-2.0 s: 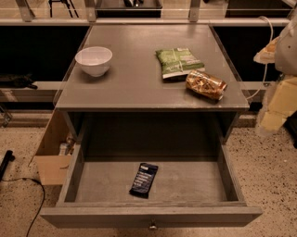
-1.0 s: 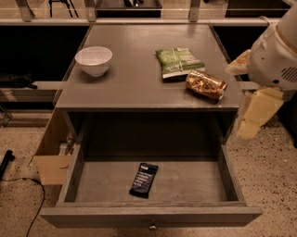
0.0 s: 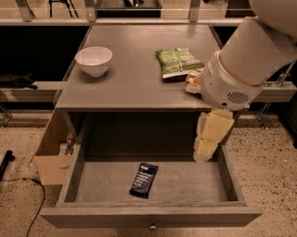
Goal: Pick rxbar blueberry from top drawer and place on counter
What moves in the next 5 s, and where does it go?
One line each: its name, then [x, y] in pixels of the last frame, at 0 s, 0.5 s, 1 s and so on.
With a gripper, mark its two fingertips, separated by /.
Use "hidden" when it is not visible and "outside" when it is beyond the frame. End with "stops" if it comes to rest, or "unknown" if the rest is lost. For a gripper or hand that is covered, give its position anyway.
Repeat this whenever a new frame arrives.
robot gripper with yellow fingers: [200, 159]/[187, 89] [191, 148]/[189, 84] [187, 143]/[188, 83] [186, 141]/[187, 83] [191, 143]/[190, 86] [177, 147]/[179, 94] [139, 173]/[143, 124] [124, 197]/[129, 146] [118, 201]/[122, 150] [117, 195]/[118, 145] [116, 191]/[113, 140]

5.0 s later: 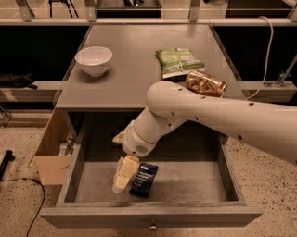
robot gripper with yellow fingers: [116, 191]/[113, 140] [119, 189]/[111, 138] [123, 188]/[109, 137] [128, 187]/[108, 136] [132, 187]/[106, 135] [131, 189]/[104, 137] [136, 190]/[106, 142] [139, 190]/[109, 143] [145, 191]/[116, 146] [157, 188]/[128, 146] [169, 191]/[140, 150]

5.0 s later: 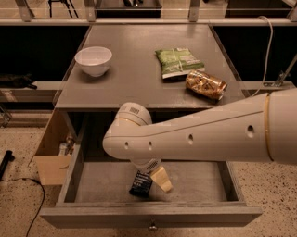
robot gripper with yellow fingers: [169, 191]/[140, 150] [176, 197]/[148, 154] [176, 200]/[150, 156] [170, 188]/[146, 146] [168, 185]/[145, 143] [167, 180]/[147, 137] [170, 179]/[153, 135] [173, 183]/[157, 138] [174, 183]/[160, 137] [171, 182]/[166, 135] [164, 181]/[173, 134]

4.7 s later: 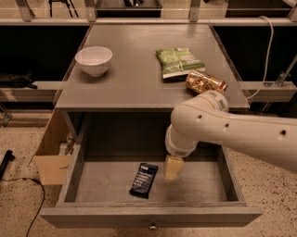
robot gripper with yellow fingers: [168, 181]/[169, 135] [162, 181]/[175, 133] [156, 180]/[176, 133] [151, 179]/[174, 134] [145, 178]/[173, 135] [137, 177]/[173, 140] [131, 177]/[172, 145] [132, 182]/[173, 149] [130, 182]/[172, 150] [127, 187]/[172, 159] [122, 194]/[171, 168]

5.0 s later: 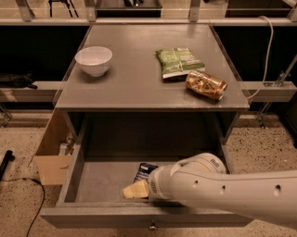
robot gripper with yellow fingers: [122, 194]/[171, 168] [121, 191]/[171, 167] [120, 185]/[172, 165] [118, 178]/[172, 162] [117, 176]/[172, 162] [119, 176]/[173, 162] [121, 171]/[175, 161] [122, 165]/[177, 160] [121, 165]/[176, 161] [122, 168]/[176, 163] [122, 171]/[174, 167]

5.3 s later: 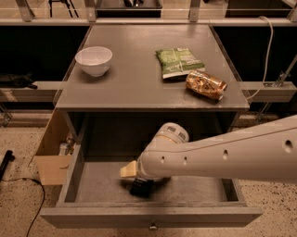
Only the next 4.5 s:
dark blue rxbar blueberry: [144, 181] [144, 181] [144, 181] [144, 181] [144, 181] [144, 181] [144, 181] [144, 181] [147, 181] [150, 182]
robot gripper with yellow fingers: [120, 174]/[172, 170] [117, 176]/[170, 172] [119, 175]/[172, 172] [117, 176]/[169, 173] [116, 177]/[168, 175] [116, 178]/[167, 176] [116, 179]/[166, 177] [123, 179]/[161, 178] [132, 178]/[159, 178] [141, 177]/[158, 178]

